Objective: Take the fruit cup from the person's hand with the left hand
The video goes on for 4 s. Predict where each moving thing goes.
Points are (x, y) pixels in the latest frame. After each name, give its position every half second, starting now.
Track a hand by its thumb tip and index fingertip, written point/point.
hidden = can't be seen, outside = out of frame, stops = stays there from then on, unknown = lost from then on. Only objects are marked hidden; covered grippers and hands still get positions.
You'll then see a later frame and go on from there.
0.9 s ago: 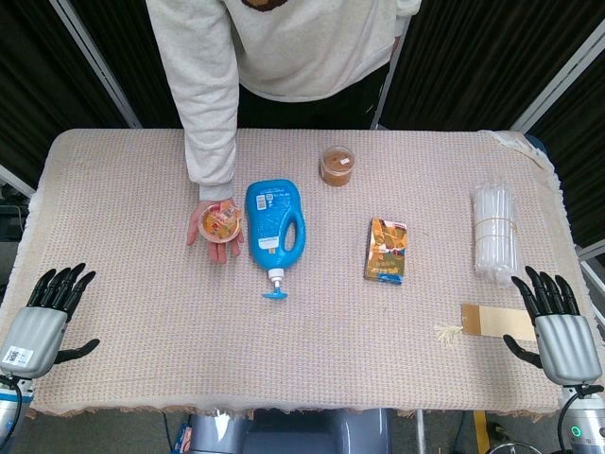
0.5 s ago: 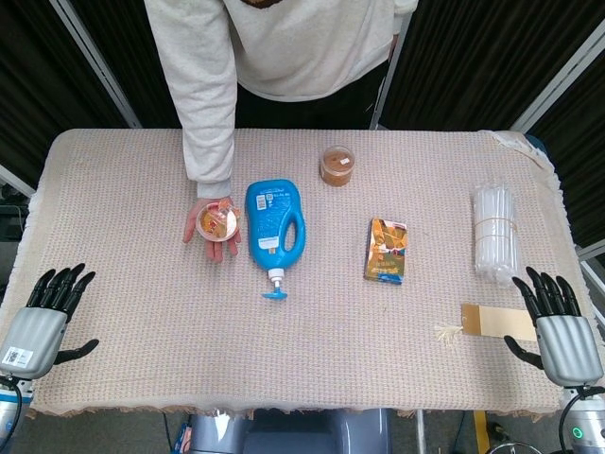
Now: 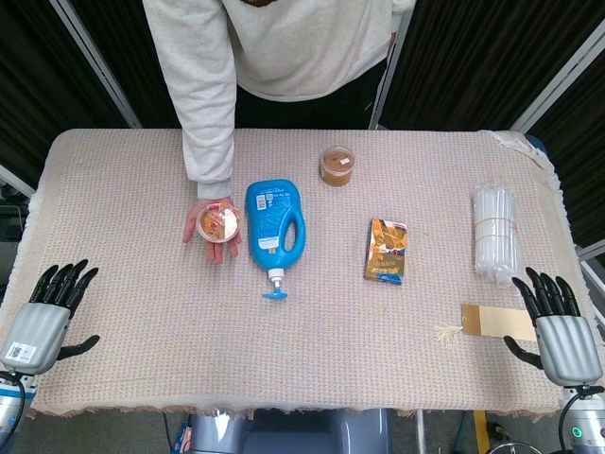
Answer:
orange fruit cup: (217, 222) (212, 222) (209, 221) (207, 220) hidden (204, 226) (174, 256) (137, 296) (143, 299)
left robot hand: (99, 337)/(97, 269) (140, 285)/(145, 220) (187, 257)/(196, 198) (215, 250)/(223, 195) (223, 246)/(225, 203) (226, 241)/(225, 209) (195, 267)/(195, 243) (156, 308)/(159, 283) (159, 323)/(173, 273)
human hand: (184, 242)/(210, 261) (178, 241)/(204, 260) (175, 240)/(200, 260) (174, 239)/(199, 260) (173, 242)/(199, 262) (173, 245)/(201, 266) (174, 244)/(201, 265) (173, 240)/(202, 262) (172, 237)/(202, 259)

